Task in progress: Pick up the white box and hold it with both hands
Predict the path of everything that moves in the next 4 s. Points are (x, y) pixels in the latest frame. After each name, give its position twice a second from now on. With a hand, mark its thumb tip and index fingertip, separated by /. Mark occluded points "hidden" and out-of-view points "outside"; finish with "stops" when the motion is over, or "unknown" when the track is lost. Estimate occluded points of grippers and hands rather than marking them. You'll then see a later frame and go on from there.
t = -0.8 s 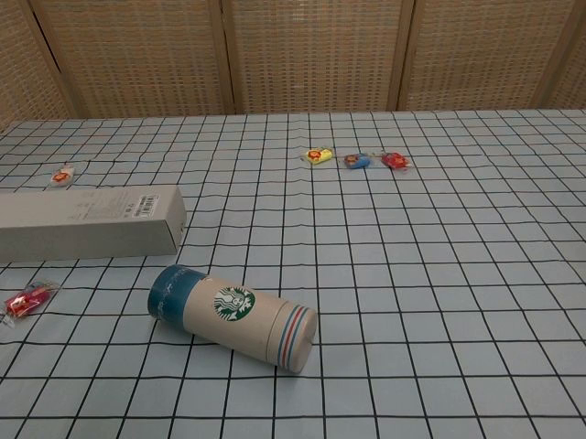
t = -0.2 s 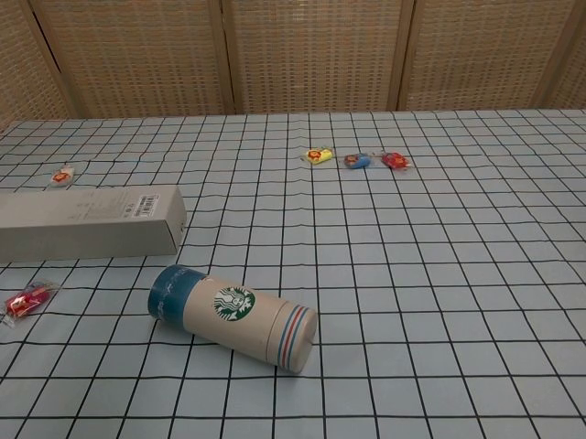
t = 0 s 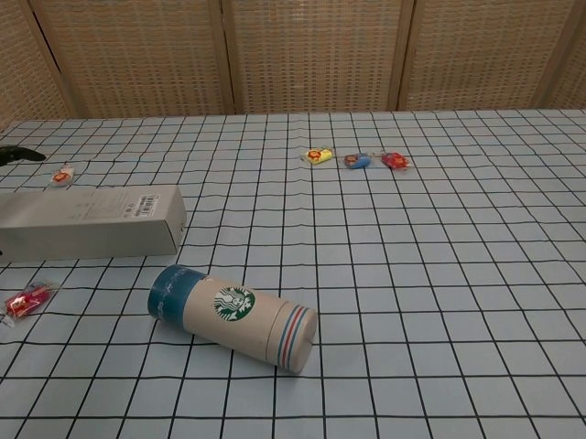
long white box: (78, 223) (78, 223) (101, 182) (223, 125) (345, 128) (401, 134) (413, 135) (421, 127) (428, 120)
left robot hand: (2, 253)/(45, 158) (41, 252)/(79, 181) (66, 219)/(83, 150) (186, 165)/(197, 96) (301, 167)/(312, 97) (352, 173)/(360, 102) (362, 174)/(368, 102) (357, 165)/(368, 79) (353, 157)/(368, 60)
right robot hand: outside outside outside (584, 128)/(572, 30) (568, 130)/(517, 29) (528, 156)/(471, 68) (513, 170)/(462, 83) (518, 161)/(478, 76) (522, 155)/(490, 69)

